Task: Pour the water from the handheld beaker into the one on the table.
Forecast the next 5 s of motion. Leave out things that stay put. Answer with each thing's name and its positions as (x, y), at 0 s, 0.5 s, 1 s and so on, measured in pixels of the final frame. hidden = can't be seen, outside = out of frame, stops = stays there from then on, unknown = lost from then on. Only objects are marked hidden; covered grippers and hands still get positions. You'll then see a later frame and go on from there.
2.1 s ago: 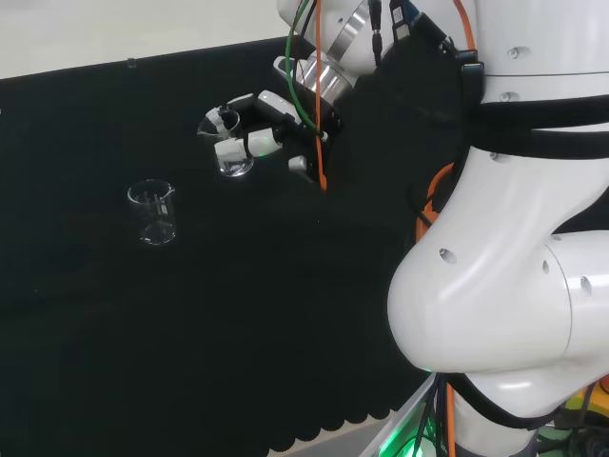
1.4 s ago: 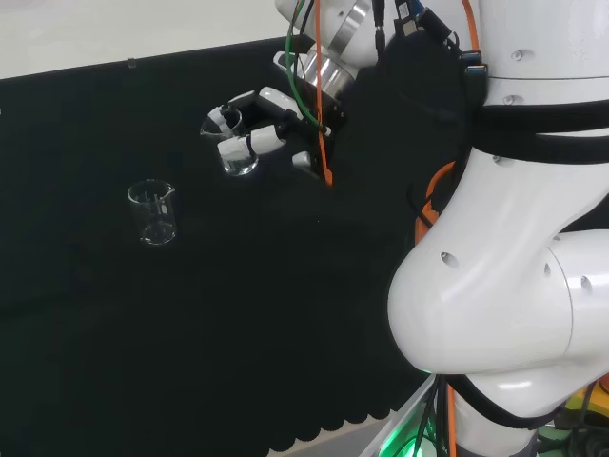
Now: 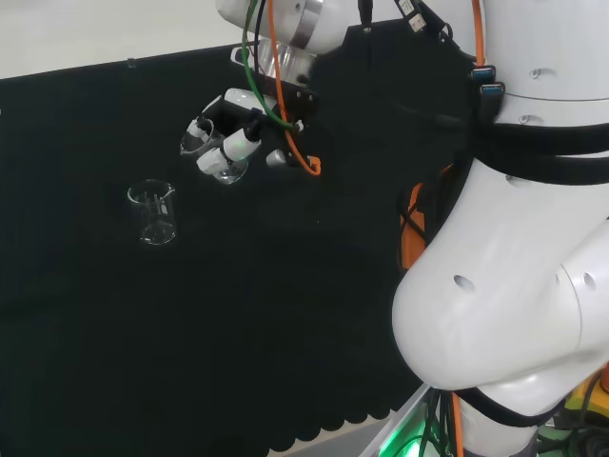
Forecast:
clear glass beaker: (214, 151) (205, 154) (196, 157) (188, 159) (187, 160) (187, 164) (187, 166) (185, 163) (183, 160) stops
robot's hand: (204, 152) (194, 156) (184, 157) (179, 160) (178, 162) (179, 169) (179, 170) (179, 167) (175, 165) stops

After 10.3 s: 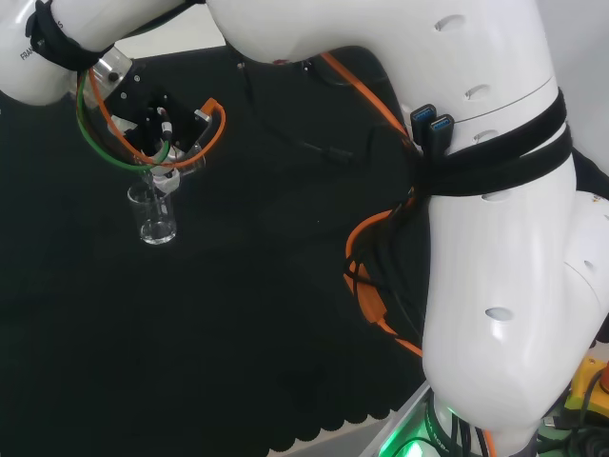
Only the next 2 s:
clear glass beaker: (171, 160) (173, 161) (173, 160) (171, 154) (170, 147)
robot's hand: (164, 164) (166, 164) (166, 163) (165, 158) (164, 148)

